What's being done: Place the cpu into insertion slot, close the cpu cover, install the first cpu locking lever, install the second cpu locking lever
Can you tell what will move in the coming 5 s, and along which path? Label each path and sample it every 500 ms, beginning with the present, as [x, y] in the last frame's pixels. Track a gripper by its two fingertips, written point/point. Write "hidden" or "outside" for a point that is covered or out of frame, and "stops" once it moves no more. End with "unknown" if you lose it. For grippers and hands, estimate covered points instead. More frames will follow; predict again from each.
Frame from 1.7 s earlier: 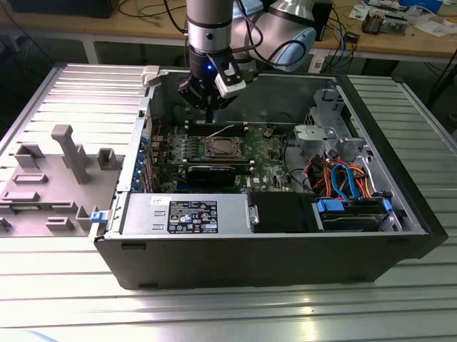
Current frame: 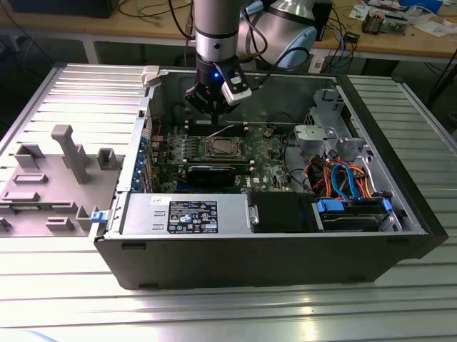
gripper: [214, 125]/[214, 125] [216, 126]/[216, 126] [219, 126]/[218, 126] [220, 127]/[219, 127] [222, 128]/[222, 128] [226, 128]/[225, 128] [227, 129]/[227, 129] [228, 130]/[227, 130] [229, 132]/[229, 132] stops

